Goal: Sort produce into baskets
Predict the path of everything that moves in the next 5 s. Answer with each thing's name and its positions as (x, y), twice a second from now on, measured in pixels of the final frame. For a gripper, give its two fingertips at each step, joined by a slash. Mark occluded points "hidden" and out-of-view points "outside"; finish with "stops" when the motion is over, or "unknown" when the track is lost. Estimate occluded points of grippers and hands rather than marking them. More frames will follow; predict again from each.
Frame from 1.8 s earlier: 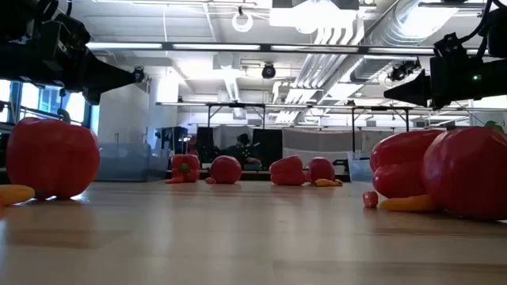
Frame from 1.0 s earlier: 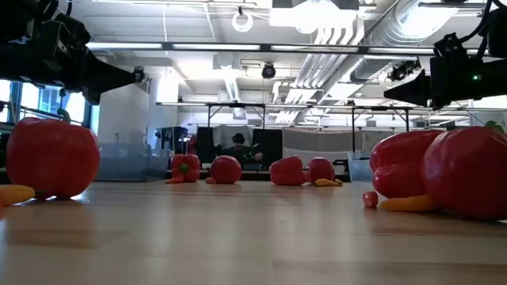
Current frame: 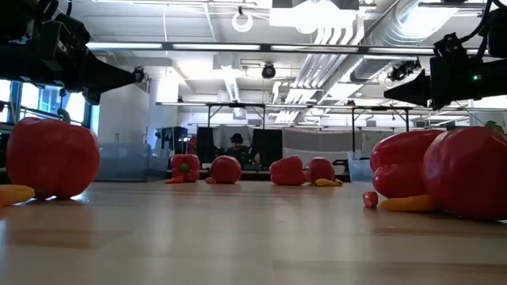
robot's right gripper: (384, 96)/(384, 96) (384, 96)/(384, 96) (384, 96)/(384, 96) (384, 94)/(384, 94) (376, 72)/(376, 72) (351, 94)/(351, 94) (310, 116)/(315, 118) (306, 148)/(306, 143) (304, 163)/(304, 160) (307, 159)/(307, 156) (301, 162)/(300, 160)

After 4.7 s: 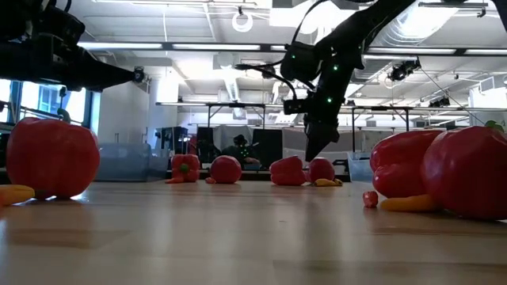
red bell pepper: (288, 171) (286, 171) (285, 171) (284, 171) (284, 171) (286, 170) (288, 129) (365, 112) (365, 143) (366, 157) (367, 169)
robot's right gripper: (308, 161)/(307, 158) (296, 160)/(296, 158) (301, 163)/(304, 160) (300, 165)/(303, 163) (301, 176)/(304, 174) (302, 173)/(302, 173) (306, 130)/(306, 130) (377, 114)/(377, 114) (376, 146)/(376, 146) (376, 162)/(376, 162) (372, 159)/(379, 158)

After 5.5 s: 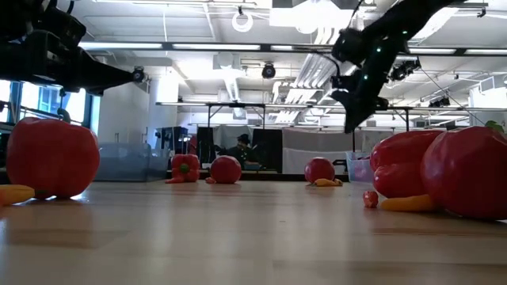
red bell pepper: (413, 165) (413, 165) (413, 165) (412, 165) (411, 164) (411, 164) (410, 151) (374, 79) (377, 107) (381, 134) (388, 139)
large round red fruit: (475, 173) (475, 173) (475, 173) (475, 173) (475, 173) (475, 173) (504, 171) (482, 170) (478, 171) (494, 173) (496, 173)
orange chili pepper: (419, 203) (419, 203) (419, 203) (419, 203) (419, 203) (419, 203) (420, 206) (415, 206) (410, 205) stops
robot's right gripper: (344, 132)/(345, 132) (331, 113)/(331, 113) (370, 87)/(370, 87) (451, 110)/(451, 111) (485, 161)/(482, 171) (464, 181)/(461, 185) (451, 157)/(451, 157) (403, 69)/(403, 69) (394, 101)/(394, 101) (398, 125)/(398, 125) (405, 128)/(405, 128)

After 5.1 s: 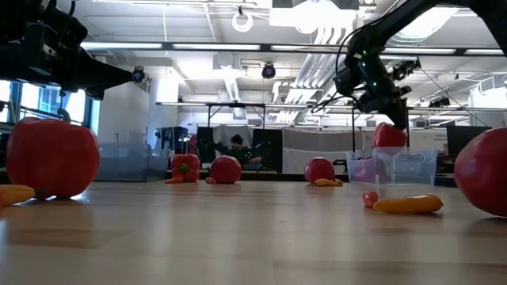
red bell pepper: (389, 139) (389, 139) (386, 147) (388, 155) (390, 164) stops
robot's left gripper: (132, 78)/(132, 78) (132, 78)/(132, 78) (132, 78)/(132, 78) (132, 78)/(132, 78) (132, 78)/(132, 78) (132, 78)/(132, 78) (132, 78)/(132, 78) (132, 78)/(132, 78) (132, 78)/(132, 78) (130, 77)/(130, 77) (120, 91)/(120, 91)
robot's right gripper: (406, 128)/(406, 128) (404, 126)/(404, 126) (401, 134)/(401, 134) (401, 137)/(400, 136) (396, 140)/(396, 138) (386, 146)/(386, 146) (387, 147)/(387, 147) (386, 148)/(386, 148) (384, 149)/(384, 149) (357, 118)/(357, 118) (294, 108)/(294, 108)

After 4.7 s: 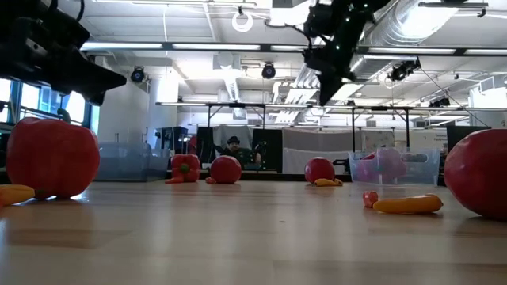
red bell pepper: (53, 158) (53, 158) (53, 158) (49, 157) (48, 157) (89, 157) (141, 157) (172, 159) (197, 161) (202, 162) (202, 162)
robot's left gripper: (124, 83)/(124, 83) (115, 99)/(115, 99) (81, 94)/(72, 89) (71, 120)/(49, 111) (59, 127)/(46, 122) (83, 119)/(82, 119) (138, 129)/(138, 129) (191, 139)/(191, 139) (209, 133)/(204, 132) (206, 101)/(197, 95) (188, 76)/(179, 65)
robot's right gripper: (318, 106)/(318, 106) (283, 101)/(283, 101) (279, 94)/(279, 94) (279, 94)/(279, 94) (279, 94)/(279, 94) (279, 93)/(279, 93) (279, 83)/(282, 89) (279, 83)/(282, 89) (279, 82)/(283, 90) (247, 99)/(253, 108) (197, 112)/(204, 121)

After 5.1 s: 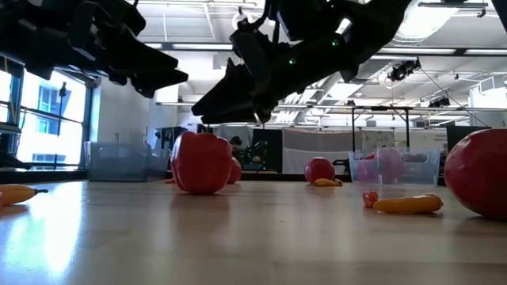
red bell pepper: (202, 162) (205, 157) (207, 152) (237, 148) (307, 146) (378, 145) (413, 156) (421, 165) stops
robot's right gripper: (196, 113)/(204, 120) (200, 121)/(204, 127) (196, 131)/(197, 133) (244, 99)/(244, 99) (359, 76)/(359, 76) (405, 119)/(405, 119) (410, 136)/(410, 136) (419, 147)/(421, 146) (395, 128)/(407, 127) (392, 158)/(392, 158) (367, 134)/(367, 134)

